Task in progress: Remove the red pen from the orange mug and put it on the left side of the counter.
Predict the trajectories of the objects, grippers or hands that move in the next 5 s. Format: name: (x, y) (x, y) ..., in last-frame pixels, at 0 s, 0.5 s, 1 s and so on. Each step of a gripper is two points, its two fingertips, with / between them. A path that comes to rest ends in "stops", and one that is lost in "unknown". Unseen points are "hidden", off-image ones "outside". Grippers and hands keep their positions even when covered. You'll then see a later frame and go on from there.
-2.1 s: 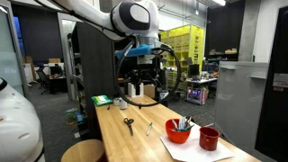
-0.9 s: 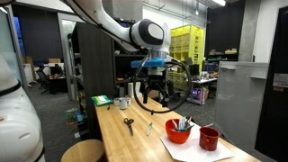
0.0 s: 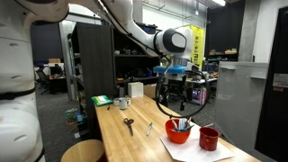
gripper: (182, 111)/(165, 106) (181, 113)/(165, 107) (189, 117)/(174, 111) (194, 120)/(180, 114) (195, 122)/(181, 116) (197, 122)/(183, 116) (199, 122)/(185, 116) (201, 124)/(187, 118) (203, 124)/(189, 118) (202, 124)/(188, 118) (199, 123)/(185, 117)

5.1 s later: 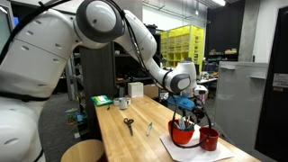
red pen: (187, 125) (187, 125) (187, 124) (187, 124) (187, 124) (186, 124) (183, 125) (183, 123) (183, 121) (183, 116) (176, 107)
gripper: (198, 123)/(185, 117) (196, 122)/(183, 116) (193, 120)/(181, 114) (194, 120)/(181, 114) (194, 122)/(182, 115) (190, 122)/(186, 119) (189, 121)/(188, 120) (189, 120)/(188, 119) (192, 117)/(190, 116) (191, 111)/(190, 110) (181, 101)/(179, 101)

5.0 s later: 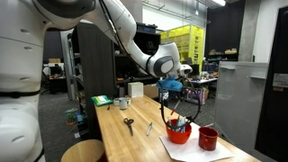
red pen: (176, 107) (157, 113) (156, 117) (159, 116) (157, 115) (154, 114) (150, 112) (148, 112) (146, 111) (146, 113) (148, 114)
gripper: (181, 101)/(179, 101) (162, 107)/(161, 106) (163, 113)/(162, 112) (166, 111)/(165, 111) (166, 111)/(164, 111) (164, 113)/(163, 113) (156, 110)/(155, 110) (149, 105)/(148, 105) (150, 108)/(149, 108) (150, 110)/(149, 110) (151, 112)/(148, 111)

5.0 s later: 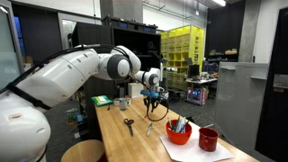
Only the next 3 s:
red pen: (148, 114) (154, 112) (157, 118) stops
gripper: (151, 112)/(148, 111) (157, 110)/(149, 107) (161, 110)/(152, 108) (160, 111)/(151, 109) (162, 106)/(153, 103) (164, 101)/(155, 97) (169, 105)/(162, 98)

